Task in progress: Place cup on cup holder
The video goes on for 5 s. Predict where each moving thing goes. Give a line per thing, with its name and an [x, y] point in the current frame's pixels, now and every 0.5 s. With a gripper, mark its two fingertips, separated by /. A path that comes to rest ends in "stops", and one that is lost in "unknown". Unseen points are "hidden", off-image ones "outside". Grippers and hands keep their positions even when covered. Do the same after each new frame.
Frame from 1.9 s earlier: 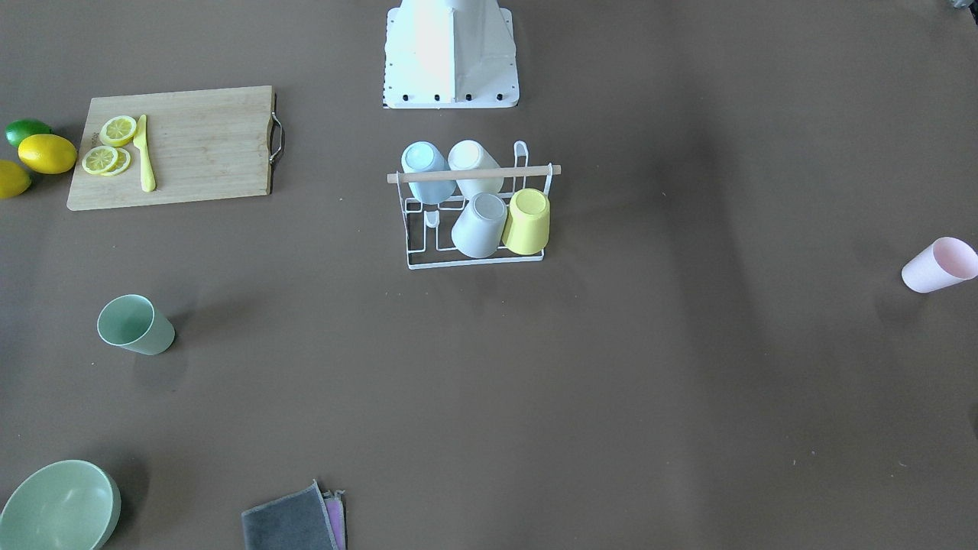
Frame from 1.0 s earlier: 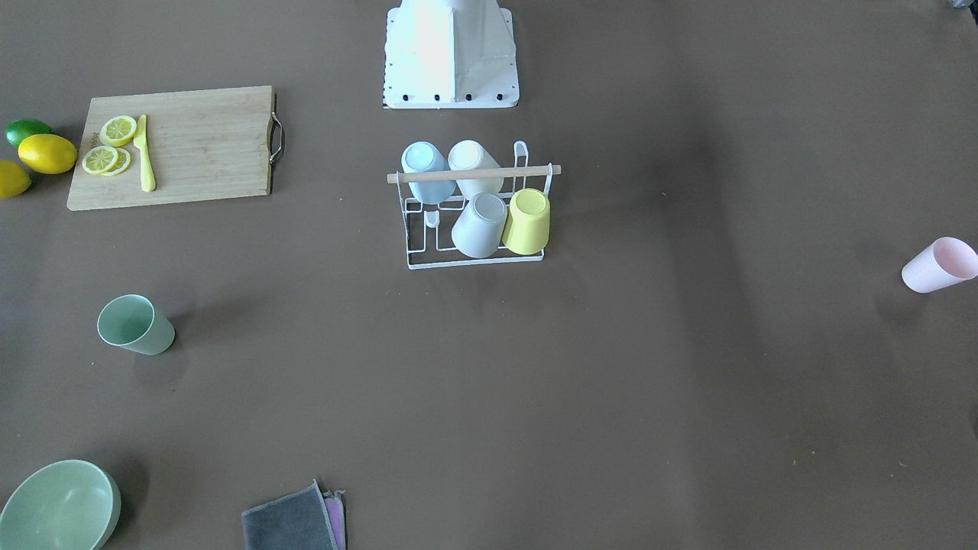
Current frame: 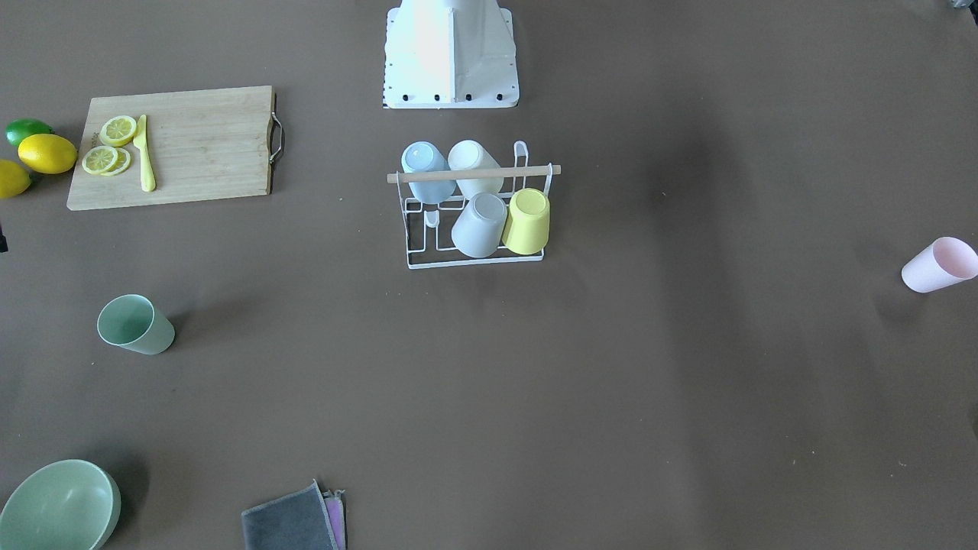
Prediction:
robot's left gripper: outside outside/[936, 199] [957, 232]/[895, 221] [969, 252]/[901, 238] outside/[923, 246] [962, 296]/[919, 256] [926, 300]/[909, 255] [929, 302]/[930, 254] [933, 299]/[935, 251] [937, 287]/[932, 239] [940, 279]/[925, 233]
robot's right gripper: [2, 244]/outside [85, 266]/[12, 284] [152, 306]/[82, 328] [162, 307]/[96, 335] [162, 321]/[96, 352] [168, 330]/[105, 365] [177, 327]/[116, 362] [173, 323]/[116, 361] [172, 314]/[120, 355] [170, 306]/[120, 348] [167, 302]/[119, 345]

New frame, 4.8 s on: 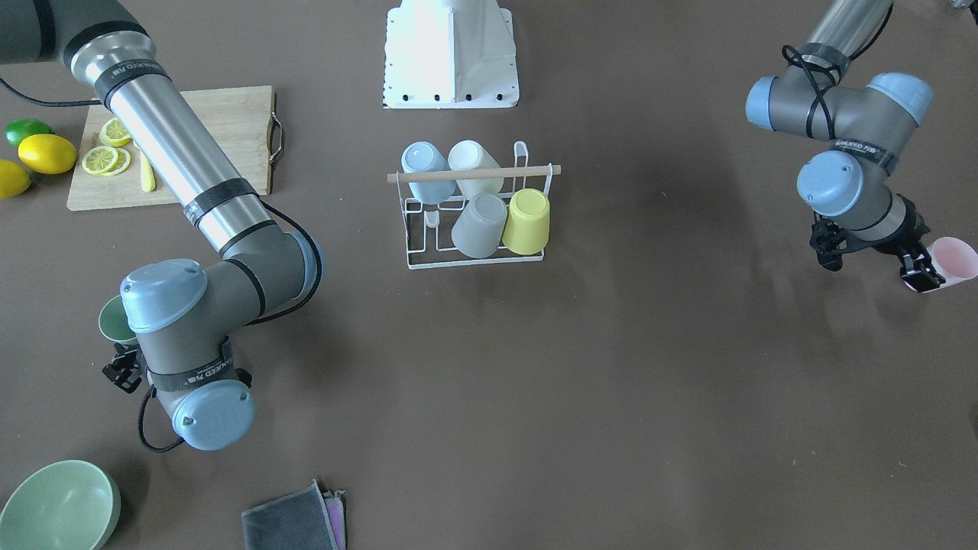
mint green cup: [136, 325] [135, 326] [134, 327] [127, 329] [120, 330] [133, 332] [178, 334] [222, 334] [263, 332] [304, 330] [348, 319]
pink cup: [940, 264] [942, 263] [944, 261] [944, 259] [944, 257] [946, 255] [950, 253] [955, 255] [962, 263] [969, 270] [970, 284]
robot's left gripper: [938, 281]/[925, 234] [938, 280]/[924, 235] [934, 284]/[922, 239] [937, 283]/[925, 239] [942, 283]/[929, 240] [950, 278]/[937, 236] [960, 277]/[946, 235] [968, 274]/[955, 236] [975, 277]/[963, 243] outside/[976, 255] outside
robot's right gripper: [171, 302]/[122, 345] [162, 301]/[114, 345] [158, 300]/[111, 345] [154, 300]/[110, 343] [145, 306]/[110, 341] [135, 314]/[99, 350] [184, 306]/[148, 344] [235, 305]/[200, 344] [275, 310]/[242, 354] [316, 308]/[288, 354] [361, 298]/[340, 343]

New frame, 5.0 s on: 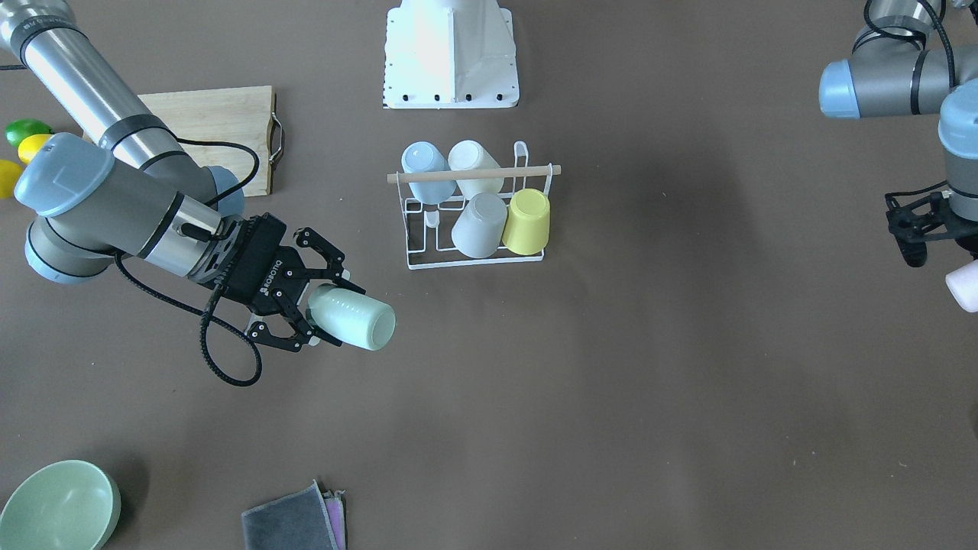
mint green cup: [351, 318] [363, 283] [387, 255] [413, 228] [418, 221] [423, 215] [425, 213] [421, 222] [416, 231] stops
pink cup: [970, 286] [963, 293] [934, 288] [902, 283] [867, 262] [832, 241] [796, 213] [754, 167] [713, 121] [648, 91] [563, 76]
robot's left gripper: outside outside/[971, 288] [930, 325]/[910, 289] [918, 318]/[892, 283] [877, 300]/[846, 266] [836, 284]/[803, 251] [804, 255]/[768, 222] [746, 204]/[713, 170] [706, 151]/[677, 115] [647, 108]/[626, 71] [547, 98]/[535, 59]
robot's right gripper: [363, 297]/[343, 342] [376, 264]/[360, 310] [414, 232]/[398, 277] [429, 216]/[413, 257] [441, 211]/[425, 250] [448, 201]/[434, 239] [439, 202]/[425, 240] [429, 200]/[415, 239] [420, 194]/[398, 247] [396, 215]/[374, 271] [314, 272]/[287, 332]

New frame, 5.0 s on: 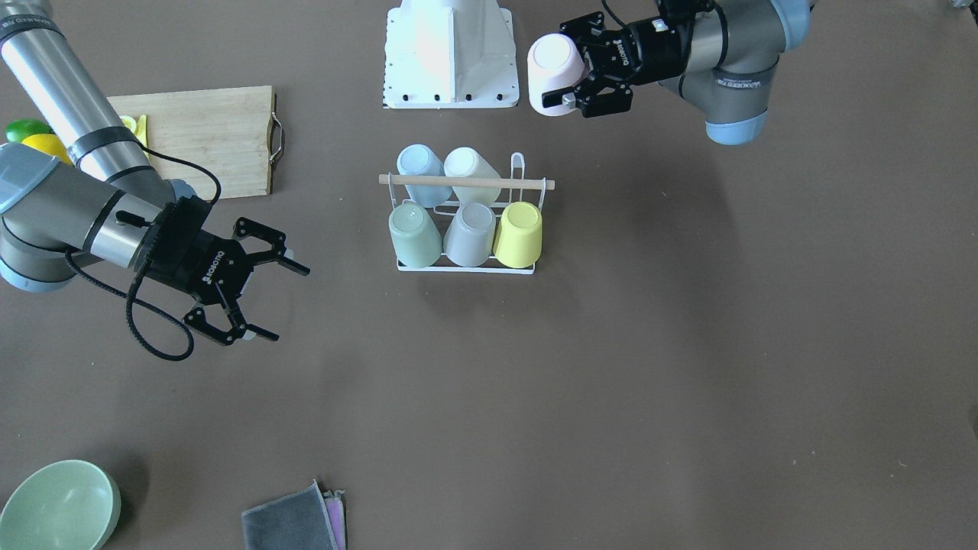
pink cup: [555, 75] [520, 121] [517, 130] [517, 135] [514, 135] [511, 136] [510, 143] [515, 170] stops
robot's left gripper: [541, 101]/[529, 62] [506, 146]/[494, 111] [499, 147]/[489, 117] [505, 156]/[495, 128] [497, 151]/[488, 123] [497, 154]/[489, 130] [497, 155]/[490, 131] [503, 160]/[493, 129] [506, 161]/[494, 128] [520, 171]/[504, 136] [562, 216]/[538, 176]
robot's right gripper: [308, 278]/[279, 339] [221, 347]/[173, 403] [166, 354]/[104, 396] [85, 290]/[14, 310] outside outside outside outside outside outside outside

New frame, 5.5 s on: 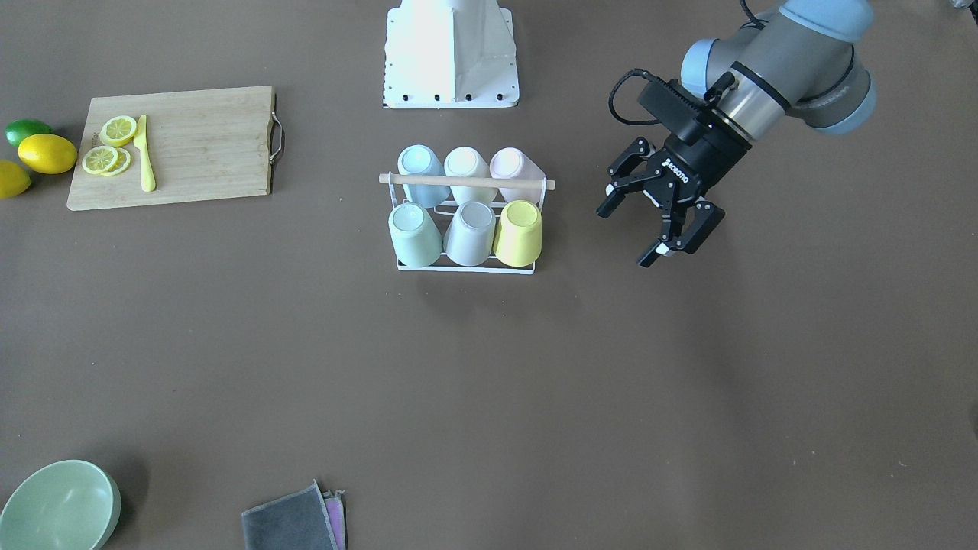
robot's left gripper: [641, 266]/[604, 221] [730, 307]/[680, 265] [796, 326]/[735, 294] [868, 315]/[802, 297] outside/[929, 245] outside outside stops

